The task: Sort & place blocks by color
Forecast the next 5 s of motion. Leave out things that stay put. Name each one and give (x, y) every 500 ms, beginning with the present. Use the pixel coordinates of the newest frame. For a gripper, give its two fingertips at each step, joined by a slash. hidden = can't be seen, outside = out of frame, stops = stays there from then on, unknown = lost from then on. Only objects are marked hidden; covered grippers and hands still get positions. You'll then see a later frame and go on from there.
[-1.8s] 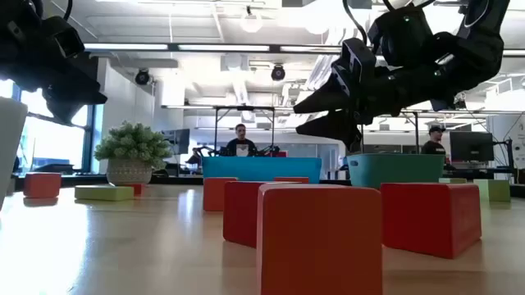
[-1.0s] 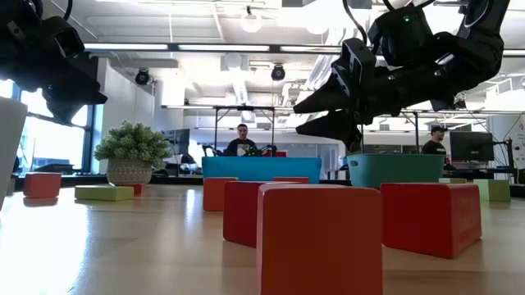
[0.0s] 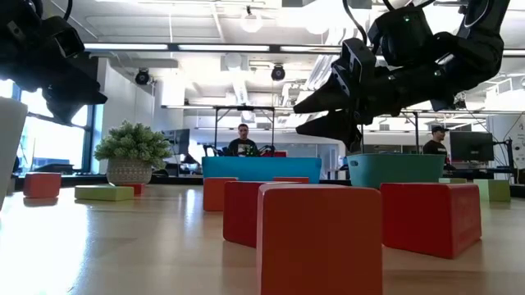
robot's right gripper: (294, 112)/(296, 130) (294, 112)/(296, 130) (294, 112)/(296, 130) (294, 112)/(296, 130) (293, 112)/(296, 130) (293, 111)/(296, 131) (262, 57)/(265, 80) (235, 35)/(241, 50) (255, 63)/(260, 72) (274, 91)/(280, 93) (279, 134)/(280, 136)

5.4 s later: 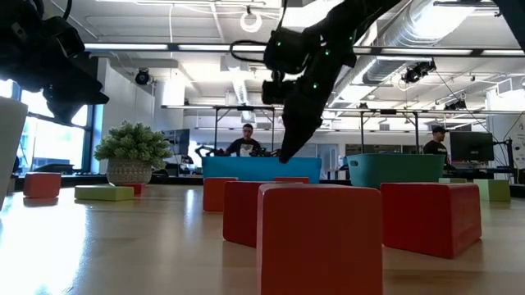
orange-red rectangular block: (291, 186) (291, 186) (290, 183) (287, 137) (321, 94) (361, 103) (379, 136) hidden hidden hidden hidden
robot's left gripper: (108, 101)/(103, 91) (108, 102)/(103, 92) (108, 102)/(103, 91) (110, 100)/(106, 89) (115, 101)/(112, 91) (117, 103)/(116, 94) (117, 103)/(117, 93) (117, 104)/(117, 93) (118, 102)/(119, 91) (118, 102)/(119, 91) (125, 88)/(125, 78)
robot's right gripper: (282, 164)/(284, 164) (290, 192)/(293, 191) (290, 191)/(293, 192) (282, 144)/(288, 145) (319, 95)/(326, 94) (360, 108)/(367, 107) (373, 143)/(380, 143) (380, 170)/(388, 170) (380, 172)/(389, 171) (377, 172)/(387, 171) (376, 171)/(391, 170)

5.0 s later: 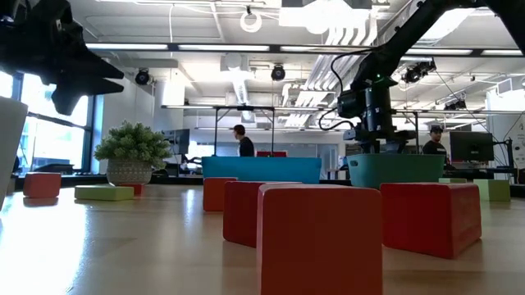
green rectangular block: (104, 193) (104, 193) (104, 193) (104, 193) (104, 193) (104, 193) (104, 193) (106, 190) (111, 183) (116, 176) (163, 133)
robot's left gripper: (125, 88)/(125, 78) (129, 52)/(127, 43) (133, 18)/(132, 10) outside (159, 45)/(151, 41) (149, 92)/(133, 89) (130, 154)/(109, 156) (120, 185)/(97, 191) (115, 198)/(97, 202) (117, 189)/(114, 190) (172, 141)/(170, 141)
robot's right gripper: (376, 171)/(391, 170) (363, 138)/(378, 140) (348, 107)/(363, 113) (336, 101)/(351, 106) (333, 98)/(348, 104) stops

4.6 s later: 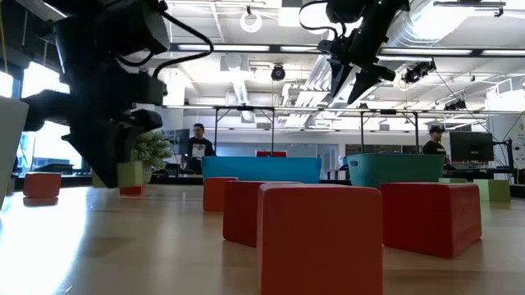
green rectangular block: (117, 175) (174, 123) (193, 99) (212, 76) (235, 68) (261, 92) (266, 126) hidden hidden hidden hidden
robot's left gripper: (125, 182)/(121, 183) (183, 129)/(181, 129) (209, 103)/(209, 103) (225, 79)/(225, 79) (238, 48)/(239, 48) (265, 98)/(266, 98) (269, 132)/(271, 132) (265, 139)/(269, 139) (273, 108)/(278, 106) (251, 52)/(256, 48) (230, 43)/(234, 37)
robot's right gripper: (332, 98)/(348, 104) (328, 95)/(343, 101) (322, 90)/(338, 96) (319, 87)/(335, 93) (316, 85)/(331, 91) (318, 88)/(333, 93) (318, 88)/(332, 93) (318, 89)/(332, 93) (311, 84)/(322, 92) (314, 76)/(316, 87) (327, 105)/(320, 114)

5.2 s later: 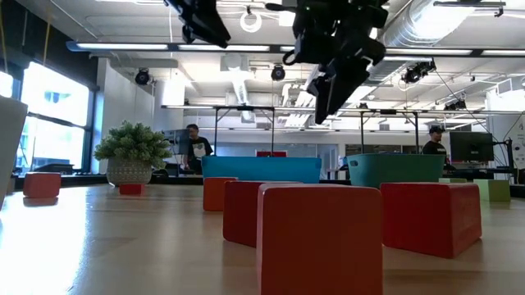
flat red block: hidden hidden hidden hidden hidden hidden hidden (309, 166) (275, 130) (253, 93) (242, 70)
robot's left gripper: (225, 47)/(227, 41) (219, 35)/(220, 26) (219, 18)/(221, 5) (218, 14)/(221, 0) (218, 14)/(221, 0) (218, 14)/(220, 0) (219, 18)/(221, 5) (217, 30)/(222, 18) (203, 50)/(211, 38) (200, 53)/(209, 40) (201, 50)/(211, 35)
robot's right gripper: (331, 117)/(320, 124) (345, 138)/(324, 139) (354, 163)/(326, 162) (356, 192)/(329, 189) (355, 201)/(334, 198) (350, 201)/(337, 199) (346, 191)/(334, 189) (332, 179)/(323, 177) (293, 139)/(287, 137) (268, 105)/(265, 103) (254, 75)/(253, 72)

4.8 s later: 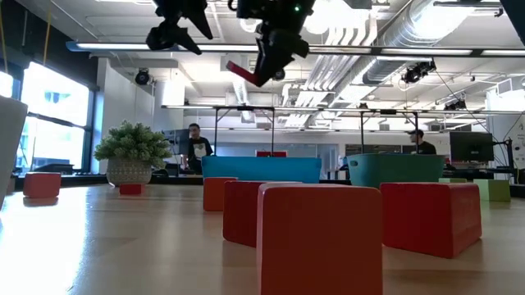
flat red block: (244, 74) (239, 66) (234, 59) (232, 57) (230, 56) (229, 57) (198, 59) hidden hidden hidden hidden
robot's left gripper: (200, 53)/(210, 40) (207, 45)/(216, 30) (217, 51)/(227, 35) (219, 59)/(229, 45) (220, 59)/(227, 49) (222, 56)/(223, 53) (188, 56)/(189, 53) (85, 26)/(83, 21) outside outside outside
robot's right gripper: (258, 84)/(256, 82) (248, 71)/(249, 68) (248, 71)/(247, 67) (247, 70)/(247, 67) (243, 67)/(243, 63) (244, 69)/(245, 64) (270, 82)/(271, 78) (290, 91)/(292, 87) (292, 95)/(292, 94) (306, 98)/(305, 97) (335, 101)/(332, 99)

